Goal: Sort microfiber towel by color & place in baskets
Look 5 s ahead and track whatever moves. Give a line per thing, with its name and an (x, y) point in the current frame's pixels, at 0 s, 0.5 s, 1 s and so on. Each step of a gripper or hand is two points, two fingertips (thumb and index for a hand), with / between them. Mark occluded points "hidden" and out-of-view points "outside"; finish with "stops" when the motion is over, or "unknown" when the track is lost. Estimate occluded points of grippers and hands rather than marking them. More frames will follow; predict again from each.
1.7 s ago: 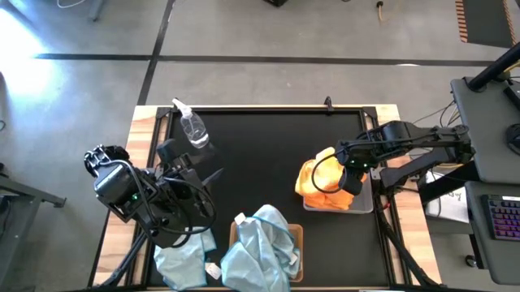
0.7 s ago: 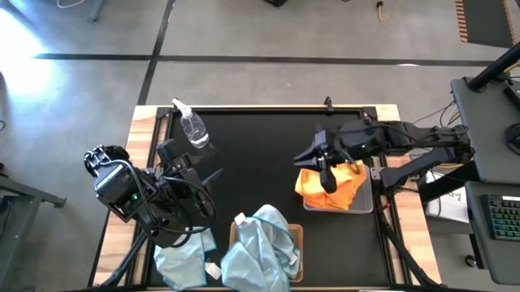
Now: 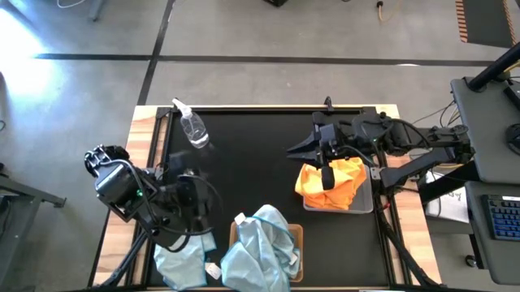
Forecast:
folded light blue towel: (184, 257) (184, 257) (184, 257) (184, 257) (184, 257) (184, 257) (186, 257) (189, 256) (195, 262) (201, 271) (215, 266)
robot's left gripper: (222, 175)/(225, 189) (214, 215)/(214, 229) (192, 229)/(193, 240) (181, 245)/(182, 256) (185, 255)/(186, 265) (184, 249)/(186, 259) (186, 248)/(188, 257) (188, 247)/(190, 254) (190, 254)/(190, 255) (193, 271)/(193, 272) (211, 264)/(211, 265)
robot's right gripper: (289, 156)/(288, 152) (289, 156)/(289, 152) (289, 156)/(289, 153) (289, 157)/(289, 153) (291, 160)/(291, 157) (291, 161)/(291, 157) (291, 161)/(291, 158) (291, 161)/(291, 158) (291, 161)/(291, 157) (292, 161)/(292, 158) (295, 165)/(295, 161)

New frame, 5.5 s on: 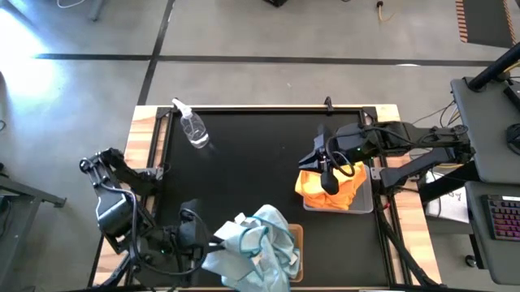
folded light blue towel: (235, 251) (245, 244) (256, 236) (256, 238) (258, 247) stops
robot's left gripper: (226, 244)/(226, 246) (242, 227)/(242, 228) (248, 228)/(248, 229) (248, 228)/(248, 233) (246, 228)/(247, 241) (246, 227)/(246, 240) (233, 215)/(231, 229) (231, 214)/(229, 228) (235, 215)/(233, 230) (219, 207)/(217, 221) (207, 194)/(206, 207)
robot's right gripper: (299, 167)/(299, 164) (303, 169)/(303, 166) (303, 169)/(303, 166) (303, 169)/(303, 166) (303, 169)/(303, 166) (303, 169)/(303, 166) (303, 169)/(303, 166) (303, 170)/(303, 168) (295, 177)/(295, 175) (296, 178)/(296, 176) (302, 181)/(301, 179)

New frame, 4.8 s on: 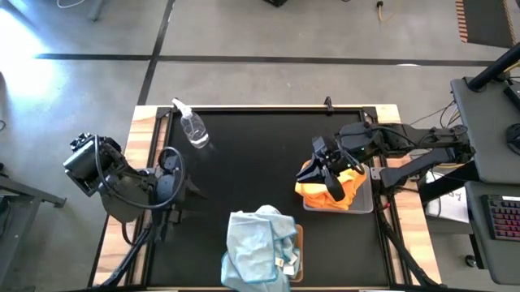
robot's left gripper: (211, 200)/(209, 213) (206, 192)/(205, 205) (205, 190)/(205, 203) (204, 192)/(204, 205) (201, 197)/(200, 210) (199, 199)/(198, 213) (194, 201)/(193, 214) (194, 205)/(196, 217) (195, 200)/(198, 211) (198, 211)/(196, 223) (144, 266)/(131, 274)
robot's right gripper: (298, 180)/(297, 177) (310, 181)/(309, 178) (317, 184)/(316, 181) (317, 189)/(316, 186) (320, 189)/(318, 187) (322, 189)/(320, 187) (320, 187)/(319, 184) stops

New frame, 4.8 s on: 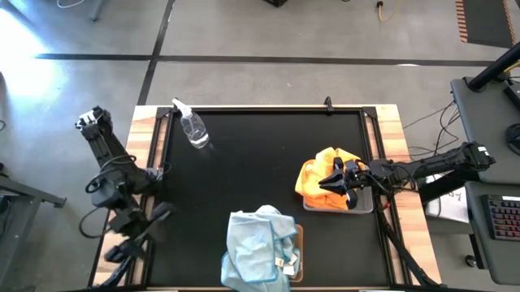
robot's left gripper: (164, 253)/(153, 264) (151, 269)/(139, 276) (153, 257)/(142, 264) (166, 250)/(155, 257) (203, 210)/(197, 219) (220, 156)/(220, 165) (215, 123)/(218, 130) (228, 136)/(228, 144) (229, 142)/(228, 150) stops
robot's right gripper: (320, 185)/(319, 183) (319, 184)/(319, 182) (319, 184)/(318, 182) (319, 184)/(318, 182) (319, 184)/(318, 182) (319, 184)/(318, 182) (319, 184)/(318, 182) (319, 184)/(318, 182) (319, 184)/(318, 182) (322, 179)/(321, 176) (329, 174)/(329, 172)

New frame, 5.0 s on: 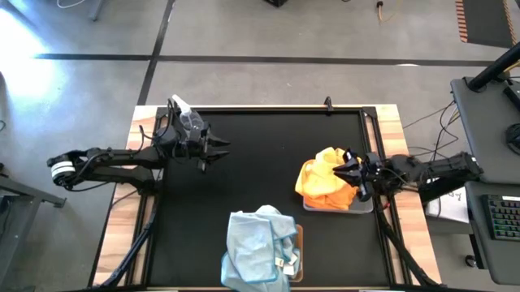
robot's left gripper: (229, 142)/(228, 150) (230, 148)/(229, 156) (237, 163)/(235, 171) (239, 167)/(237, 174) (238, 172)/(235, 179) (222, 175)/(219, 182) (215, 174)/(212, 183) (209, 175)/(206, 184) (203, 174)/(201, 183) (205, 175)/(202, 184) (207, 176)/(204, 184)
robot's right gripper: (329, 174)/(329, 172) (328, 182)/(327, 179) stops

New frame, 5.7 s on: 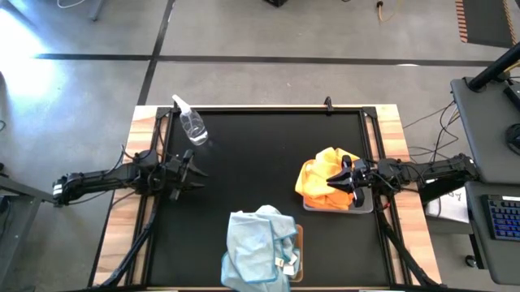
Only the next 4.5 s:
folded light blue towel: (257, 247) (258, 240) stops
gloved hand: outside (254, 263)/(265, 255) (252, 258)/(264, 245) (259, 260)/(271, 243) (272, 268)/(283, 250) (283, 274)/(292, 255) outside outside outside outside

